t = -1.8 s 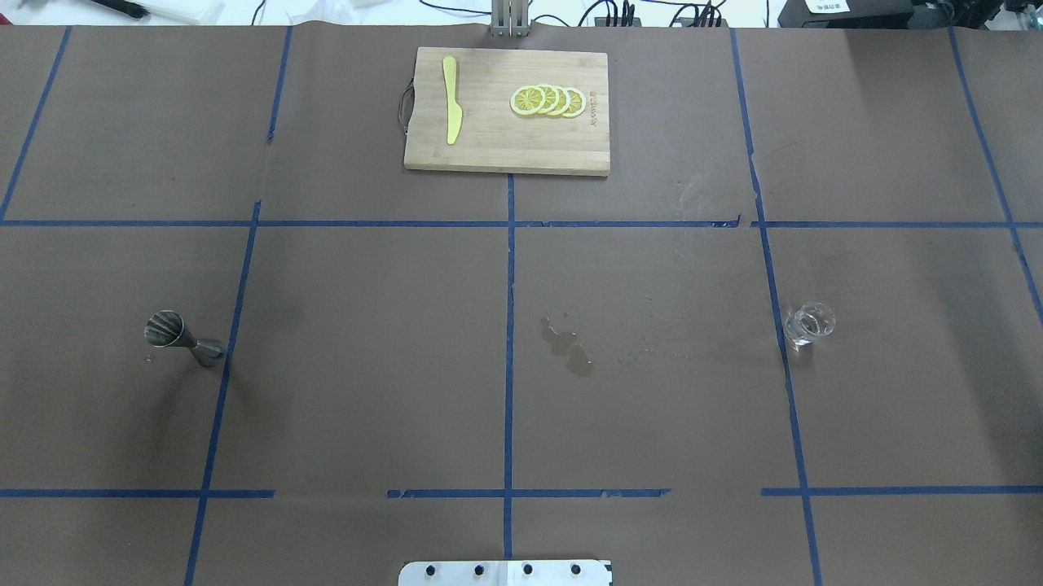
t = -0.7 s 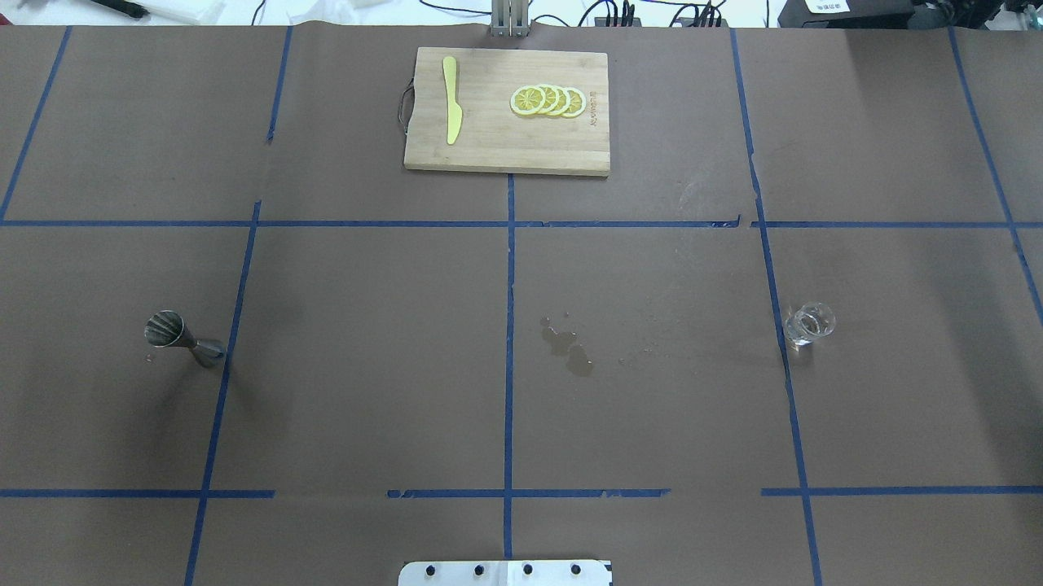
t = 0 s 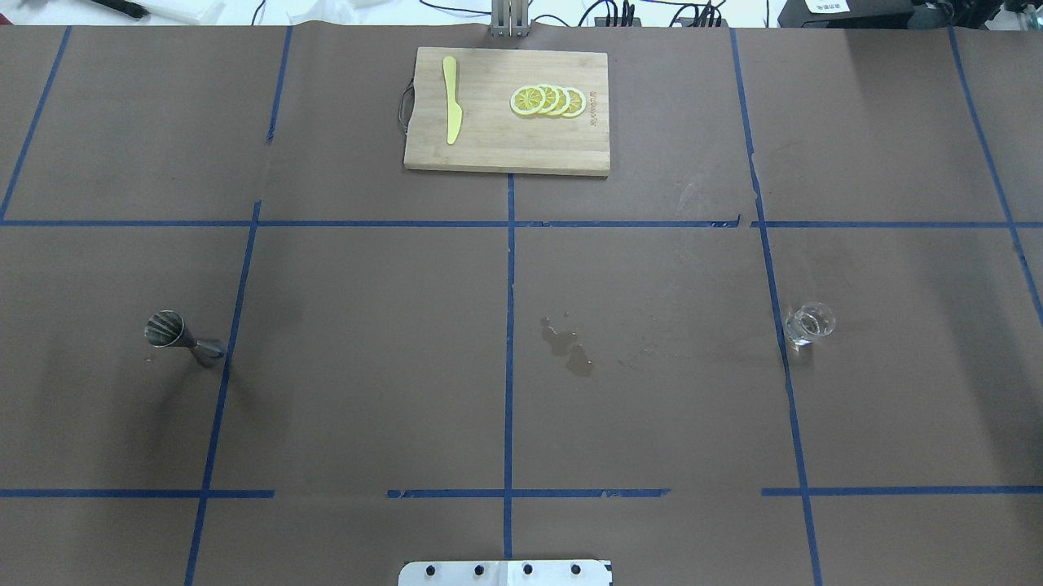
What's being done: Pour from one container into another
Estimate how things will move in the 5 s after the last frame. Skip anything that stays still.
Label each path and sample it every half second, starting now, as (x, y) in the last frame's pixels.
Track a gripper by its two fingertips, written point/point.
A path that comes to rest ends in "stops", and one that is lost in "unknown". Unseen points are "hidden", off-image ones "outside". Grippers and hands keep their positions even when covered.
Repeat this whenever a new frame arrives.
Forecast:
robot's left gripper: outside outside outside outside outside (129, 185)/(184, 194) (154, 239)/(221, 243) (139, 289)/(210, 293) (128, 305)/(201, 308) (117, 327)/(189, 332) (112, 343)/(183, 349)

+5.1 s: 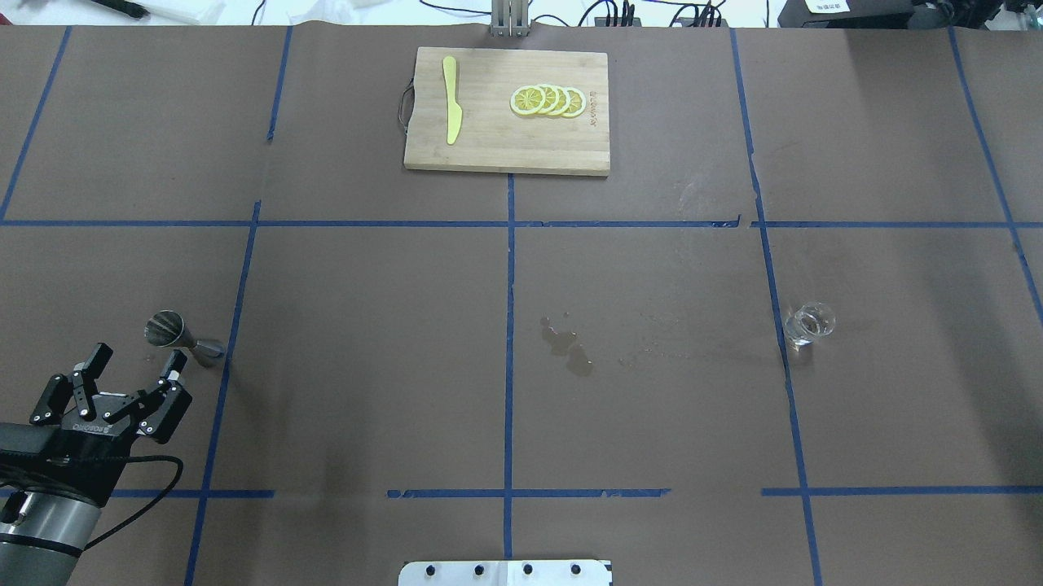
robot's left gripper: (110, 345)/(180, 352) (110, 351)/(179, 358) (127, 357)/(195, 364) (153, 366)/(218, 373) (154, 361)/(218, 368) (153, 344)/(216, 349) (154, 336)/(217, 339) (157, 332)/(218, 336) (169, 332)/(221, 335) (176, 331)/(222, 334) (194, 330)/(217, 332)

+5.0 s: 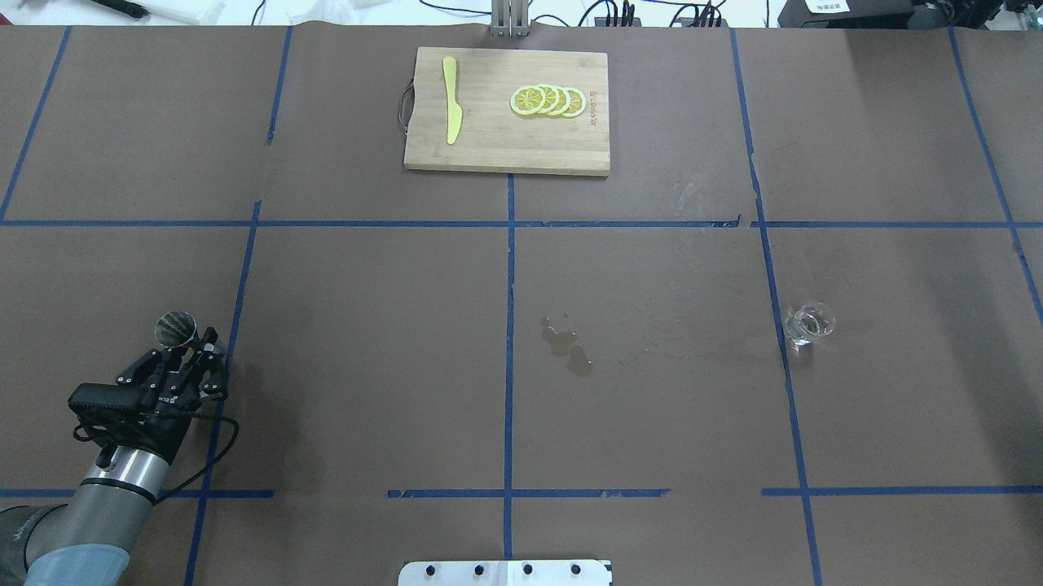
steel double-cone jigger: (191, 340) (189, 333) (207, 322) (228, 310) (247, 298) (258, 286) (265, 282) (277, 279) stops
robot's left gripper: (194, 330)/(217, 332) (202, 325)/(215, 326) (201, 313)/(215, 315) (237, 296)/(251, 299) (262, 291)/(276, 295) (268, 272)/(283, 276) (276, 268)/(290, 272) (289, 265)/(304, 269) stops
robot's right gripper: outside outside outside outside (1016, 204)/outside (928, 256)/(975, 238) (875, 270)/(928, 257) (840, 292)/(902, 279) (813, 332)/(880, 318) (790, 350)/(854, 339) (788, 353)/(850, 342)

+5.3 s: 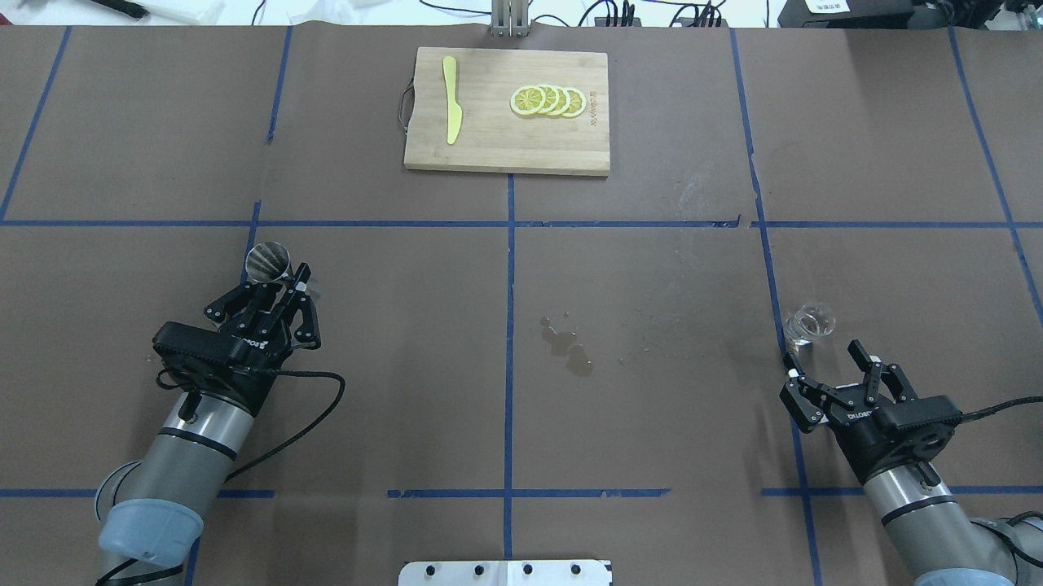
steel double-cone jigger: (280, 277) (280, 276) (280, 275) (280, 275) (280, 275) (279, 274) (279, 274) (279, 273) (279, 273) (298, 278) (345, 284)
small clear glass cup: (810, 326) (810, 326) (810, 326) (810, 326) (810, 326) (810, 326) (810, 326) (810, 326) (802, 316) (787, 306) (756, 296)
robot's left gripper: (293, 262)/(308, 266) (293, 262)/(308, 266) (292, 262)/(307, 265) (292, 262)/(307, 265) (292, 261)/(306, 264) (292, 261)/(307, 264) (291, 260)/(306, 264) (291, 260)/(306, 263) (291, 260)/(306, 263) (305, 266)/(319, 271) (353, 274)/(367, 280)
robot's right gripper: (787, 351)/(846, 342) (777, 343)/(836, 335) (784, 335)/(843, 328) (781, 329)/(840, 323) (775, 327)/(833, 320) (776, 325)/(833, 319) (777, 323)/(831, 317) (784, 318)/(817, 315) (778, 310)/(809, 306) (760, 298)/(792, 293) (731, 289)/(764, 281)

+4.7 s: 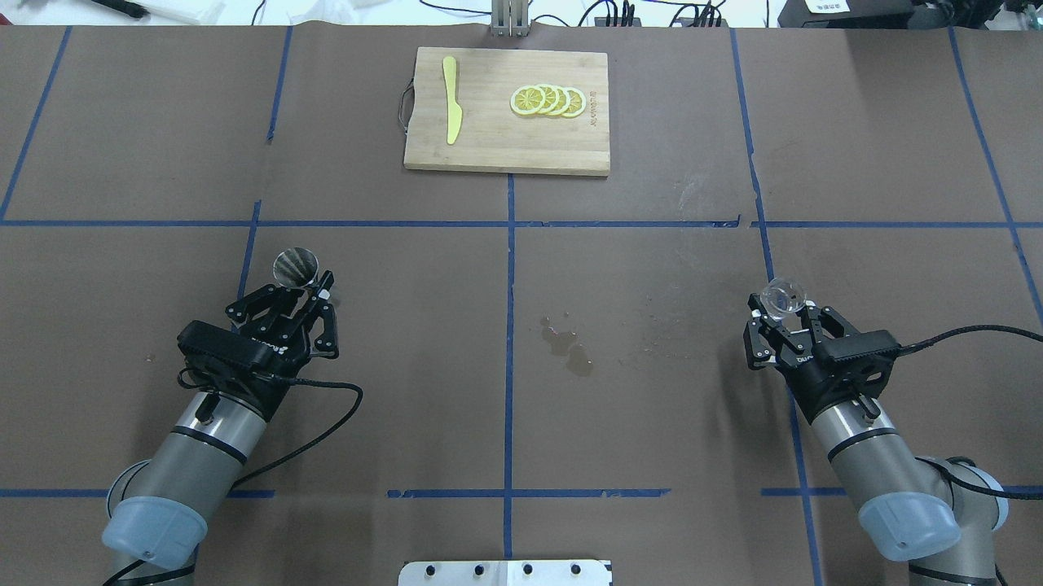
steel double-cone jigger: (306, 280) (373, 286) (426, 284) (472, 302) (499, 311) (507, 319) (511, 326) stops
small clear glass cup: (781, 301) (739, 295) (706, 305) (653, 314) (597, 310) (564, 285) (556, 269) (550, 272) (545, 277) stops
robot's left gripper: (319, 269)/(333, 274) (384, 276)/(397, 283) (439, 275)/(452, 283) (484, 296)/(495, 307) (510, 305)/(521, 316) (517, 316)/(528, 327) (522, 326)/(533, 337) stops
robot's right gripper: (752, 295)/(784, 289) (710, 287)/(744, 279) (672, 302)/(706, 291) (618, 313)/(655, 298) (569, 313)/(609, 294) (535, 283)/(577, 264) (531, 267)/(573, 248) (525, 272)/(566, 252) (521, 277)/(561, 256) (523, 283)/(562, 260) (523, 287)/(560, 262)

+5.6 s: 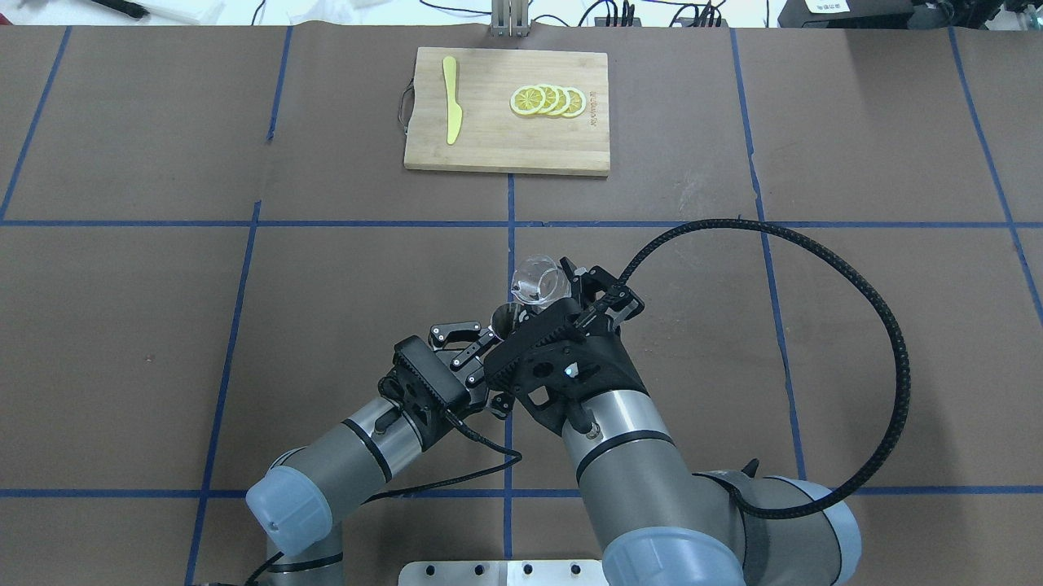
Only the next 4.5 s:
robot's right gripper: (528, 289)/(563, 262) (536, 290)/(568, 261) (542, 286)/(572, 257) (548, 281)/(576, 251) (554, 280)/(580, 249) (550, 280)/(576, 249) stops

